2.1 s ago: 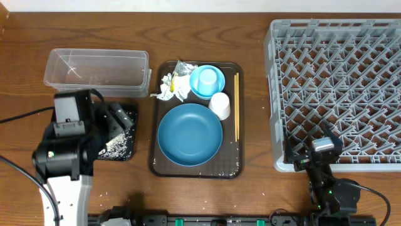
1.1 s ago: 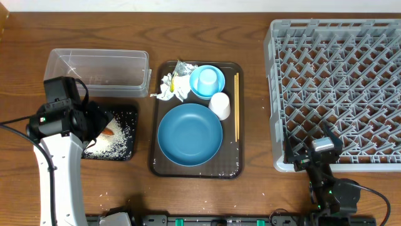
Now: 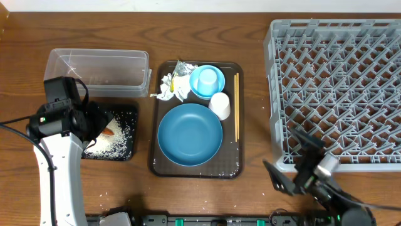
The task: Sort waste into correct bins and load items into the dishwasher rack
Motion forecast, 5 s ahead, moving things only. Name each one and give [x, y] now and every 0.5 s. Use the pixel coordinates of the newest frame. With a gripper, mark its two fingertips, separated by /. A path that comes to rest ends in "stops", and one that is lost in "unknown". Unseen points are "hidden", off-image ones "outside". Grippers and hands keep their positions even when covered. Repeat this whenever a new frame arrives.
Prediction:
pale pink cup: [220, 105] [220, 105] [220, 105] [220, 105] [220, 105] [221, 105] [278, 60] hidden [400, 110] hidden hidden
robot's right gripper: [267, 161]/[290, 130] [298, 135]/[324, 108] [245, 78]/[272, 70] [201, 99]/[228, 89] [209, 102]/[234, 97] [213, 101]/[228, 98] [258, 56]/[278, 56] outside outside [398, 66]/outside [299, 35]/[327, 42]

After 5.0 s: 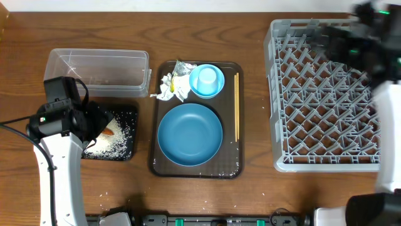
light blue cup: [207, 79] hidden hidden hidden [322, 14] [338, 30] [364, 58] [385, 80] stops
robot's right gripper: [299, 35]/[327, 42] [192, 74]/[219, 68] [198, 79]/[221, 75] [200, 78]/[214, 76] [260, 10]/[279, 12] outside outside [396, 60]/outside [335, 22]/[357, 36] [219, 54]/[243, 49] [181, 89]/[199, 83]

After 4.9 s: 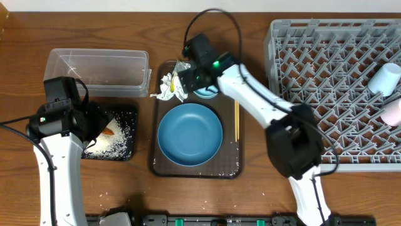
small light blue bowl: [207, 81] [207, 81] [207, 80] [285, 46] [346, 22] [346, 34] [346, 34] [347, 33] [350, 34] [354, 40] [358, 47]
robot's right gripper: [182, 84]/[201, 78] [188, 89]/[195, 87] [191, 79]/[191, 79] outside [351, 15]/[351, 15] [350, 27]/[350, 27] [351, 26]/[351, 26] [352, 24]/[352, 24] [351, 27]/[351, 27] [367, 37]/[367, 37] [385, 33]/[398, 55]

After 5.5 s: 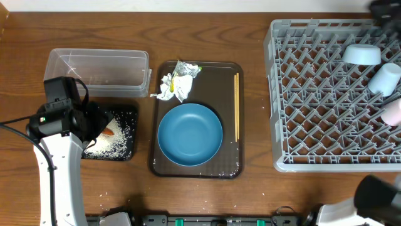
large blue plate: [190, 134] [190, 134] [190, 134] [190, 134] [191, 134] [194, 132] [205, 118] [238, 77] [279, 42] [288, 41] [301, 43]
robot's right gripper: [360, 4]/[382, 17] [205, 79]/[233, 68] [165, 143]/[182, 130] [161, 157]/[174, 148] [164, 154]/[178, 146] [169, 156]/[179, 150] [184, 134]/[184, 134] [199, 76]/[199, 76] [281, 29]/[281, 29] [280, 41]/[280, 41] [298, 39]/[298, 39]

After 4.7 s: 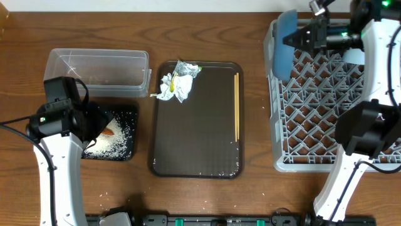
large blue plate: [284, 45] [311, 42] [310, 56] [306, 65] [313, 67] [323, 75] [323, 75] [324, 76] [327, 78] [336, 85] [335, 88]
robot's right gripper: [285, 41]/[285, 41] [312, 36]/[312, 36] [317, 45]/[317, 45] [306, 57]/[306, 57] [318, 64]/[319, 66] [332, 68]/[353, 85] [354, 64]/[383, 84] [319, 60]/[323, 61] [331, 65]/[331, 65] [347, 69]/[347, 69] [328, 54]/[363, 69]

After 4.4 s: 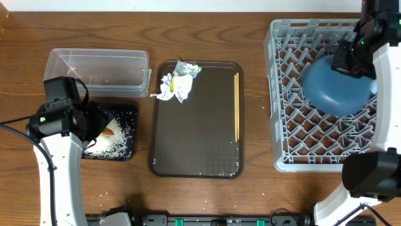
wooden chopstick: [236, 108] [236, 108] [236, 108] [236, 108] [236, 108] [236, 108] [236, 108] [236, 108] [234, 108] [231, 107] [251, 85]
robot's right gripper: [345, 70]/[345, 70] [341, 58]/[364, 67] [264, 59]/[299, 61] [216, 85]/[236, 85] [215, 98]/[231, 98] [219, 101]/[235, 101] [221, 100]/[237, 100] [219, 100]/[235, 100] [220, 101]/[236, 101] [227, 102]/[227, 102] [252, 66]/[252, 66]

